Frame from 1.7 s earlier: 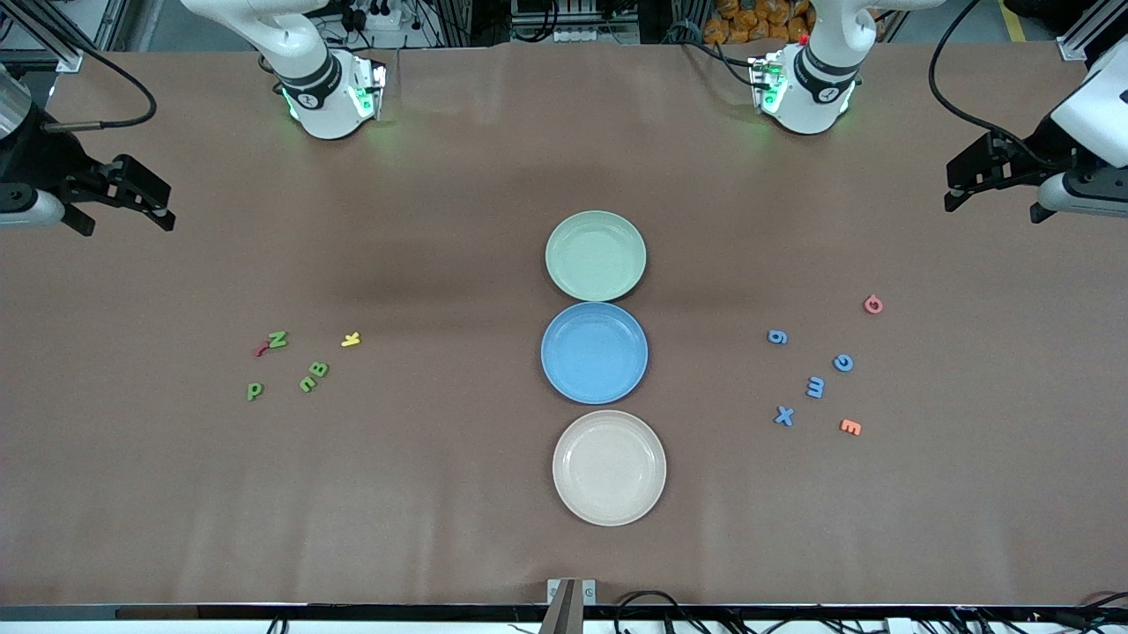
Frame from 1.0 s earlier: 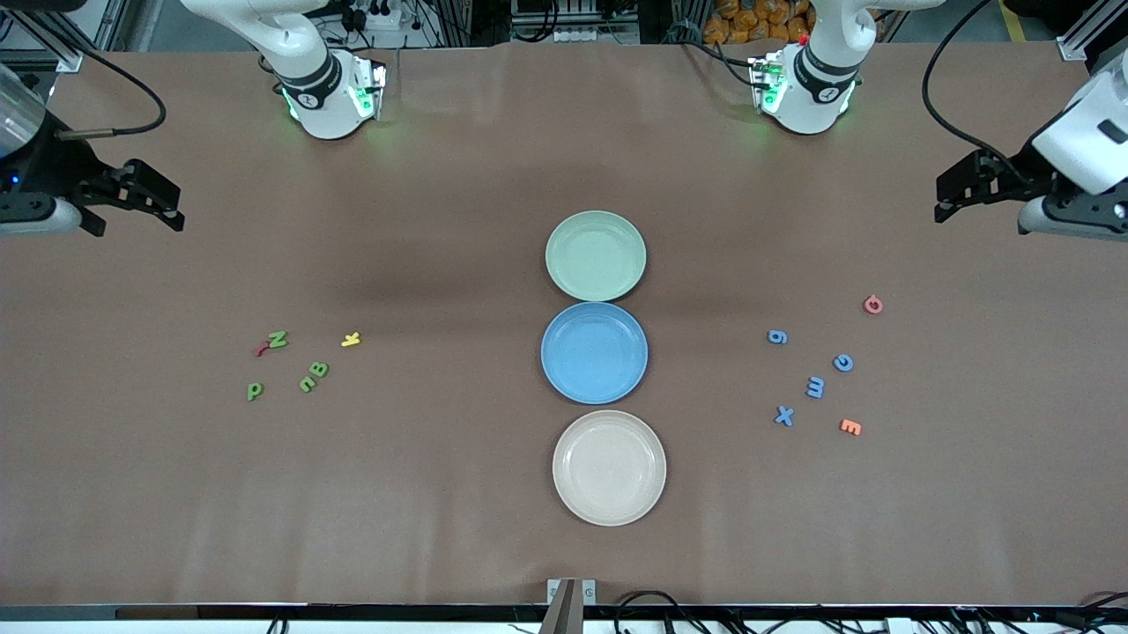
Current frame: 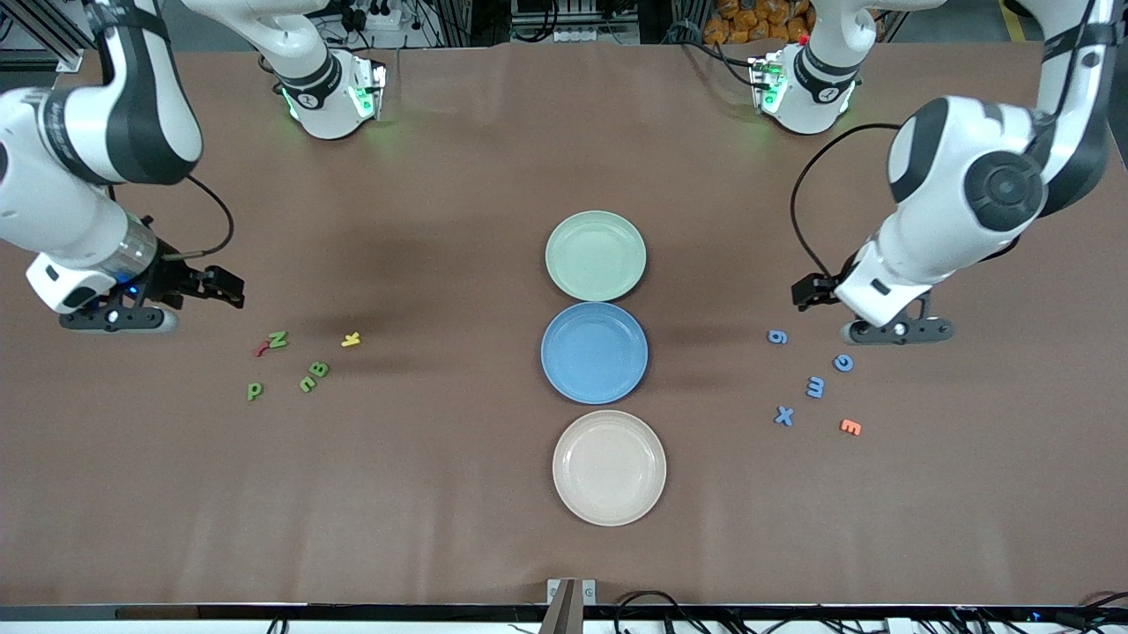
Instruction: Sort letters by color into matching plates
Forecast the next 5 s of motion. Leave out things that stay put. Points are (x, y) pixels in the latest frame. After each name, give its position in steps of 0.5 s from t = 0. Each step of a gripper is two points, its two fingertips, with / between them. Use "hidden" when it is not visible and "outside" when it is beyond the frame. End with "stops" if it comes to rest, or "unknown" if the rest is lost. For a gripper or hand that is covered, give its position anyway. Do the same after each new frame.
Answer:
robot's left gripper: (802, 306)/(859, 304) (773, 326)/(826, 327) (760, 324)/(808, 329) (753, 331)/(799, 337) (754, 330)/(799, 335) (751, 327)/(796, 332) (760, 332)/(805, 340) (760, 334)/(805, 342) (763, 337)/(796, 343) (771, 341)/(789, 344) (756, 347)/(774, 349)
robot's right gripper: (184, 304)/(240, 303) (217, 328)/(267, 336) (245, 347)/(285, 364) (276, 356)/(308, 374) (297, 360)/(324, 375) (303, 362)/(328, 376) (306, 363)/(327, 375) (310, 365)/(328, 375) (316, 370)/(330, 378) (337, 367)/(351, 374) (397, 346)/(411, 353)

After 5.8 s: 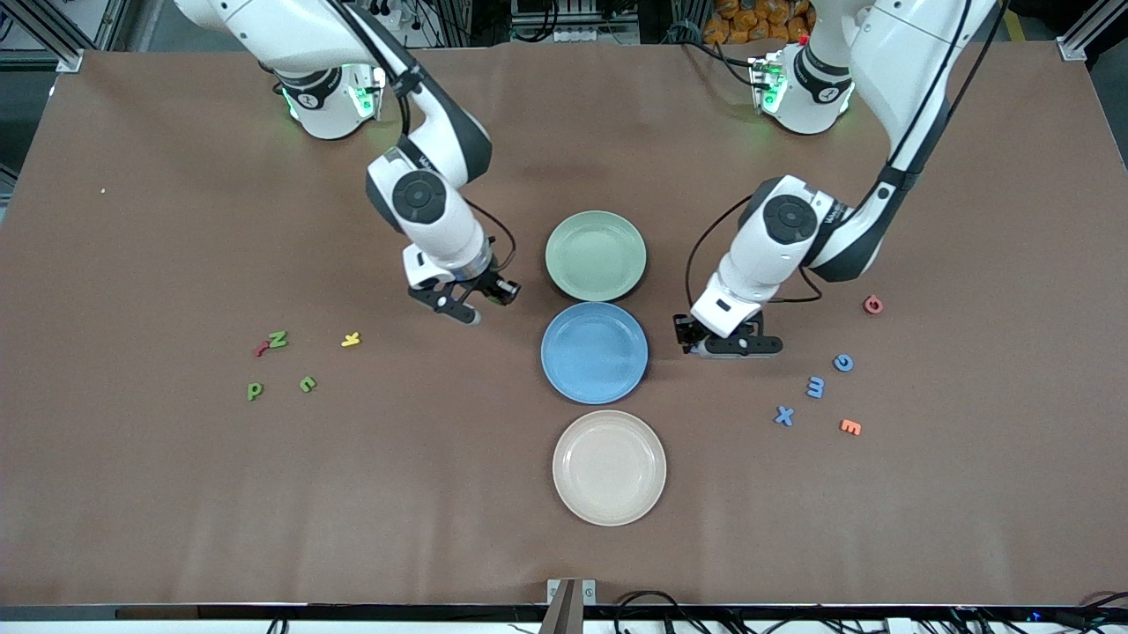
robot's left gripper: (684, 350)/(702, 350) (636, 351)/(654, 349) (606, 348)/(636, 345) (633, 368)/(677, 361) (695, 396)/(741, 390) (748, 405)/(796, 406) (762, 416)/(811, 422) (774, 403)/(821, 414) (768, 409)/(815, 420) (765, 409)/(812, 420) (763, 410)/(806, 419)
robot's right gripper: (491, 293)/(506, 299) (533, 260)/(547, 267) (559, 243)/(573, 250) (555, 239)/(582, 252) (546, 246)/(578, 263) (464, 288)/(497, 313) (387, 318)/(419, 348) (306, 345)/(340, 372) (262, 354)/(295, 379) (269, 376)/(295, 399) (288, 383)/(307, 401)

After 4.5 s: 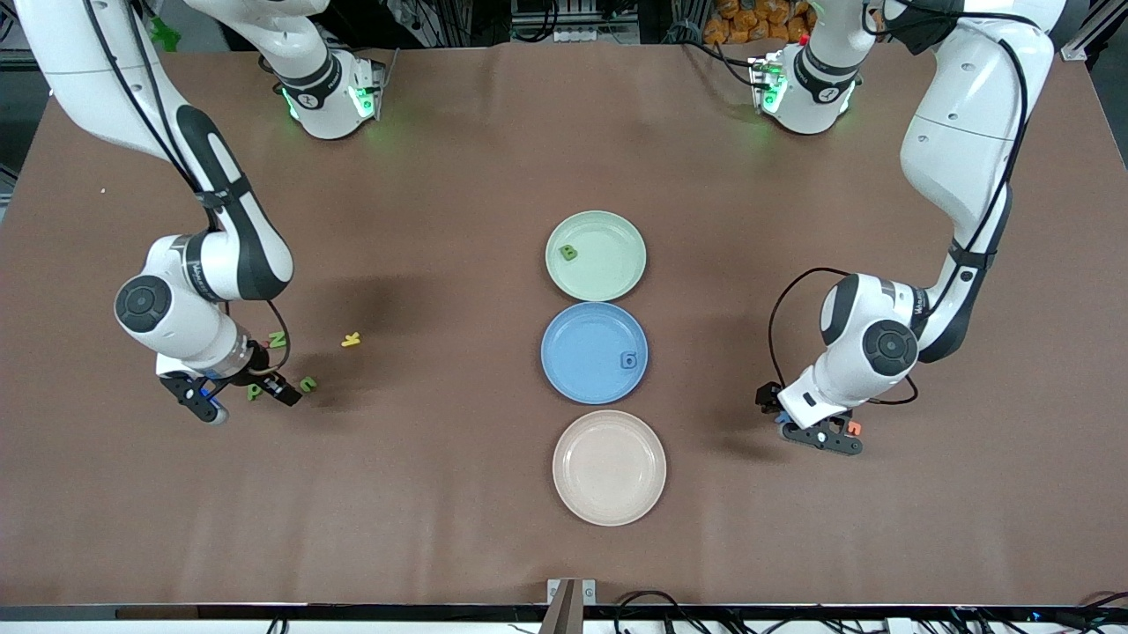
blue letter X: (784, 416) (781, 417) (778, 418) (774, 419) (760, 419) (728, 411) hidden hidden hidden (603, 366) (603, 366)
robot's left gripper: (765, 409)/(812, 420) (764, 410)/(809, 420) (764, 415)/(778, 417) (764, 415)/(778, 417) (753, 417)/(768, 418) (720, 407)/(734, 406) (675, 389)/(689, 388) (632, 373)/(647, 371) (604, 356)/(632, 355) (629, 367)/(676, 362) (717, 393)/(765, 389)
robot's right gripper: (267, 375)/(295, 398) (286, 383)/(305, 402) (296, 379)/(315, 396) (300, 376)/(318, 390) (306, 379)/(315, 386) (306, 378)/(315, 385) (316, 365)/(327, 372) (355, 354)/(367, 359) (422, 330)/(434, 334) (482, 303)/(495, 308) (536, 264)/(548, 269)

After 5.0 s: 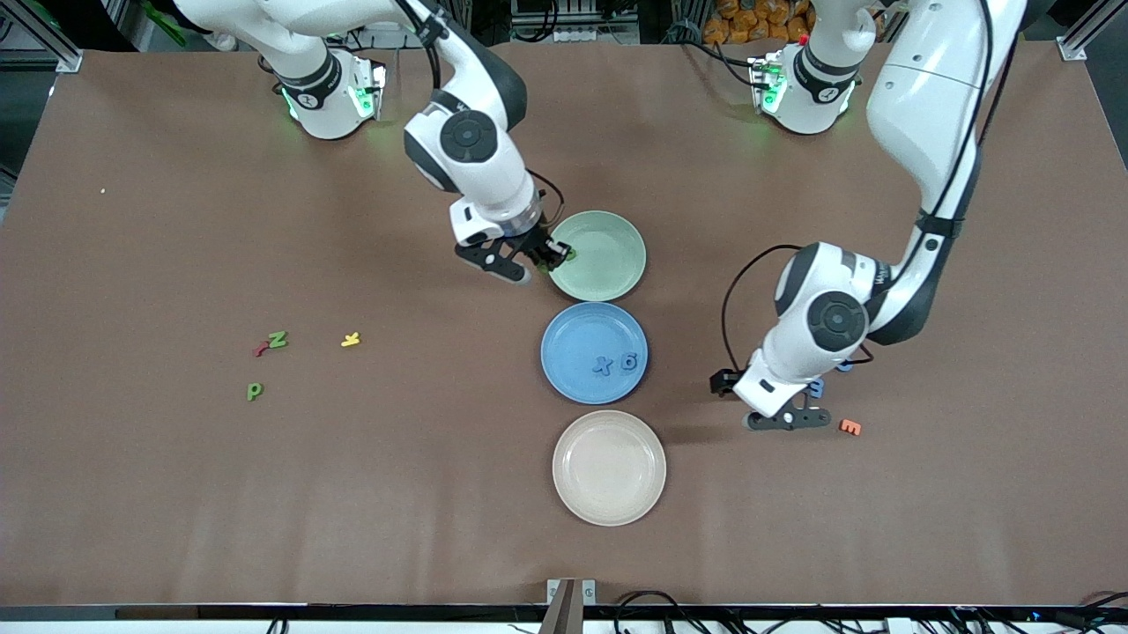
robot's left gripper: (720, 393)/(768, 389) (769, 378)/(817, 377) (846, 368)/(890, 352) (847, 361)/(884, 340) (836, 367)/(868, 341) (826, 370)/(855, 343) (827, 377)/(855, 349) (830, 378)/(858, 353) (837, 373)/(851, 361) stops
robot's right gripper: (538, 263)/(550, 268) (568, 248)/(580, 252) (573, 245)/(594, 253) (562, 250)/(595, 264) (499, 261)/(535, 277) (405, 257)/(445, 268) (324, 280)/(365, 285) (276, 297)/(315, 301) (255, 315)/(293, 319) (270, 321)/(299, 330) (270, 321)/(292, 342)

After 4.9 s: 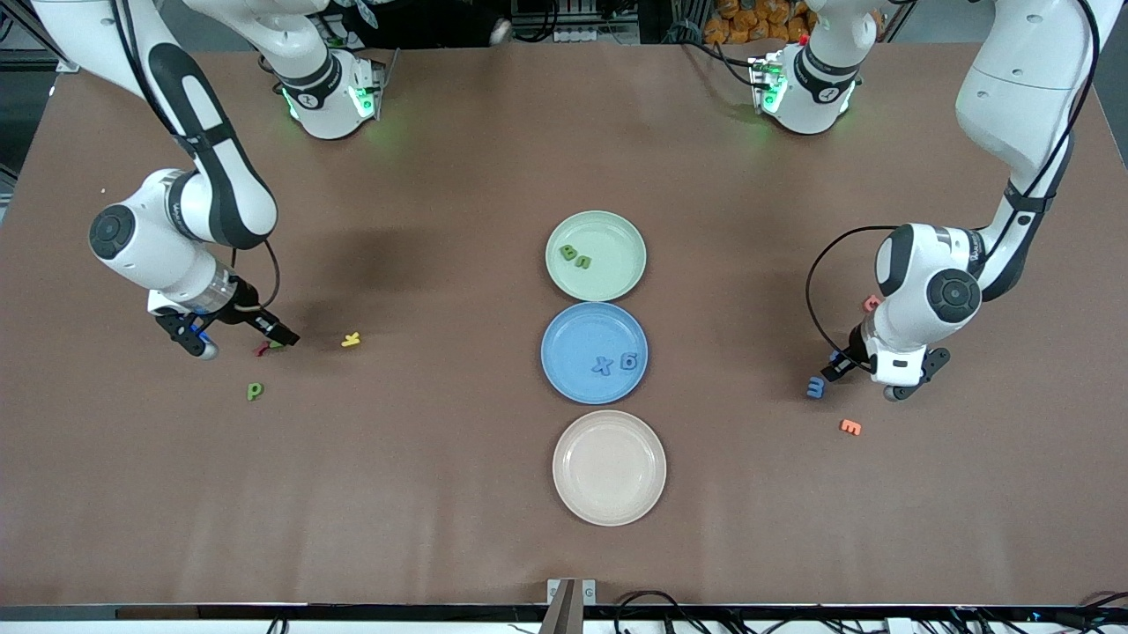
round blue letter G: (837, 359) (826, 365) (816, 371) hidden hidden hidden hidden (580, 347) stops
robot's left gripper: (833, 369)/(846, 357) (837, 370)/(851, 358) (824, 378)/(837, 366) (781, 384)/(795, 371) (688, 382)/(701, 367) (615, 369)/(628, 355) (580, 347)/(594, 334) (568, 356)/(601, 332) (612, 385)/(653, 366) (679, 391)/(728, 386) (744, 383)/(794, 391)
robot's right gripper: (271, 321)/(294, 339) (239, 321)/(261, 352) (232, 331)/(254, 362) (240, 329)/(258, 363) (258, 324)/(265, 364) (267, 317)/(272, 358) (274, 314)/(280, 354) (276, 315)/(282, 352) (276, 320)/(281, 355) (277, 327)/(281, 353) (280, 336)/(282, 350)

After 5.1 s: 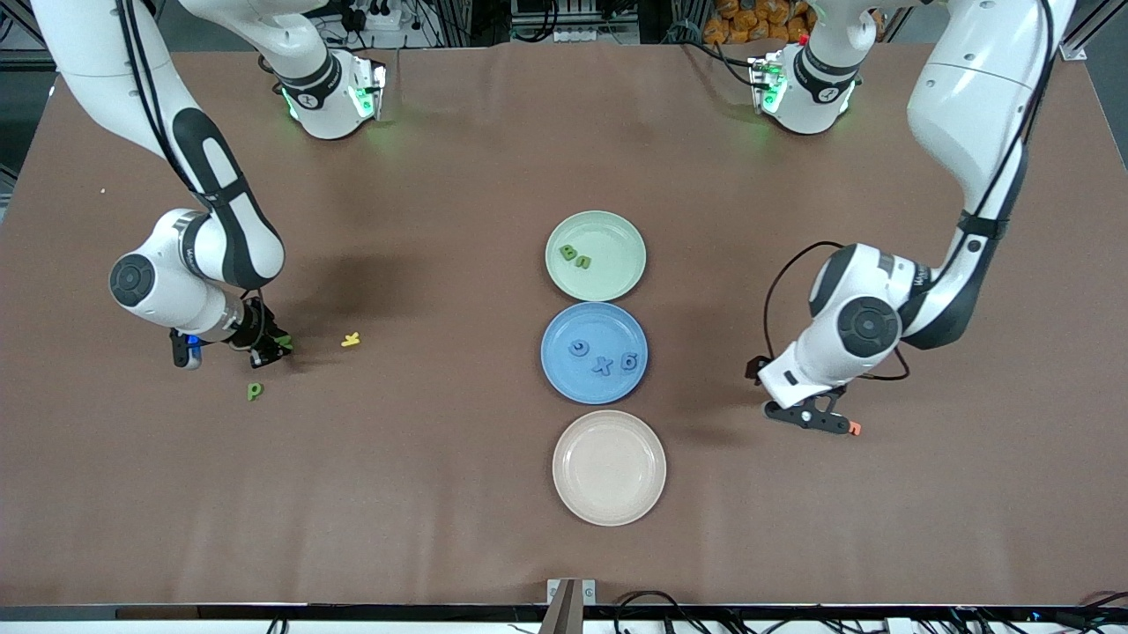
green letter N: (282, 342) (300, 340) hidden hidden hidden hidden hidden (599, 248) (600, 257) stops
robot's left gripper: (759, 382)/(808, 392) (792, 377)/(840, 393) (796, 380)/(841, 394) (796, 379)/(841, 393) (798, 381)/(833, 391) (807, 388)/(820, 391) (803, 389)/(816, 392) (783, 376)/(796, 379) (762, 360)/(777, 362) (728, 352)/(743, 352) (684, 338)/(698, 337)
robot's right gripper: (282, 337)/(285, 350) (301, 336)/(305, 350) (366, 328)/(374, 340) (436, 305)/(449, 314) (482, 290)/(496, 296) (536, 276)/(550, 281) (566, 263)/(579, 268) (586, 246)/(599, 251) (583, 242)/(606, 251) (561, 238)/(601, 255) (495, 250)/(537, 272)

